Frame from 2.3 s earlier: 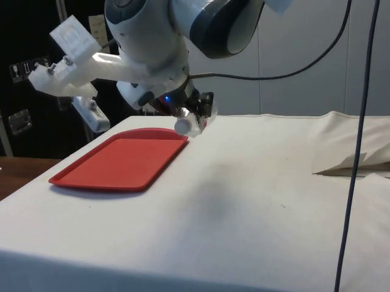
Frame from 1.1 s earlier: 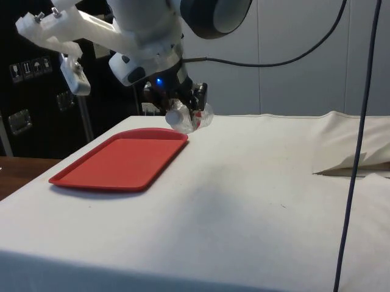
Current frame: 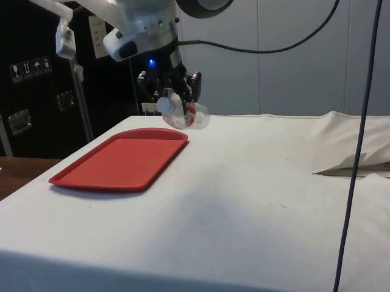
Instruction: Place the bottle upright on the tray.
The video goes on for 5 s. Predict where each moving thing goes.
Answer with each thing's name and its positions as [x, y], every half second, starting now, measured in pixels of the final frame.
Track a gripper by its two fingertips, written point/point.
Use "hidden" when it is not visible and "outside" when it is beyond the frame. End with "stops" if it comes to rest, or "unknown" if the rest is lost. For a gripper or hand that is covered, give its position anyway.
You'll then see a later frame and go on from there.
clear plastic bottle with white cap: [184, 112] [182, 110] [179, 109] [177, 107] [174, 105] [170, 102] [166, 100] [163, 97] [160, 94] [158, 92] [156, 90]
black two-finger gripper: [186, 114]/[172, 111] [183, 111]/[170, 108] [180, 107]/[167, 105] [177, 104]/[164, 102] [174, 100]/[161, 98] [170, 96]/[157, 94] [166, 92]/[153, 90] [161, 88]/[149, 86] [158, 85]/[147, 83] [155, 83]/[144, 81] [152, 81]/[142, 79]

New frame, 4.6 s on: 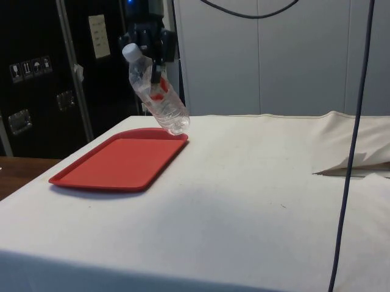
clear plastic bottle with white cap: [157, 92] [155, 90] [152, 87] [149, 85] [146, 83] [141, 83] [135, 81] [129, 81] [121, 82] [115, 82] [110, 82]
black two-finger gripper: [155, 83]/[144, 80] [152, 81]/[141, 78] [149, 78]/[139, 76] [145, 76]/[136, 74] [141, 74]/[134, 72] [136, 73]/[129, 71] [130, 72]/[124, 70] [124, 71]/[119, 70] [116, 72]/[112, 71] [110, 72]/[107, 71] [105, 72]/[103, 71]

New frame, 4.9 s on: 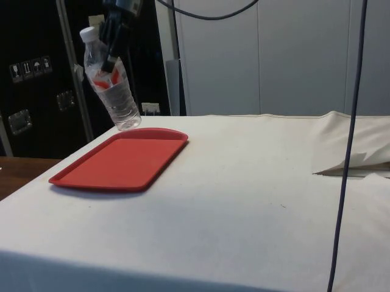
clear plastic bottle with white cap: [111, 82] [107, 82] [108, 86] [108, 91] [110, 95] [113, 99] [114, 103] [115, 107] [116, 111] [116, 115] [118, 119]
black two-finger gripper: [106, 72]/[103, 71] [103, 72]/[101, 71] [104, 76]/[102, 75] [105, 81]/[103, 80] [107, 85]/[104, 84] [110, 90]/[107, 88] [112, 94]/[109, 92] [113, 98]/[110, 96] [114, 102]/[111, 100] [115, 106]/[112, 104] [116, 109]/[113, 108]

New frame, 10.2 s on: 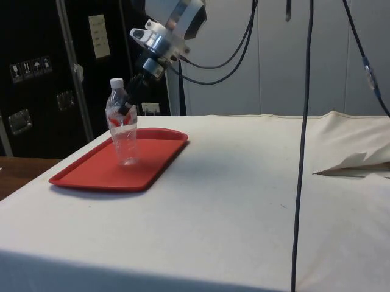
black two-finger gripper: [122, 114]/[119, 112] [122, 114]/[119, 112] [122, 114]/[119, 112] [123, 114]/[118, 112] [127, 114]/[119, 110] [132, 114]/[120, 108] [136, 113]/[121, 106] [139, 108]/[125, 101] [143, 104]/[128, 97] [143, 96]/[128, 91] [144, 91]/[127, 86]

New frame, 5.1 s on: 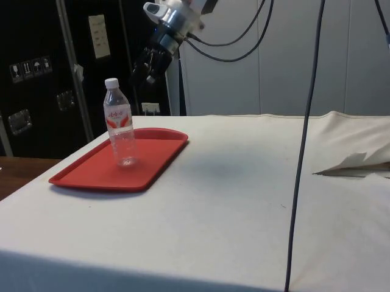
black two-finger gripper: [144, 90]/[127, 85] [144, 85]/[127, 80] [144, 82]/[125, 77] [144, 77]/[122, 72] [145, 74]/[121, 68] [144, 68]/[119, 62] [144, 63]/[118, 57] [144, 59]/[116, 52] [145, 55]/[116, 48] [150, 46]/[119, 40] [156, 35]/[124, 28]

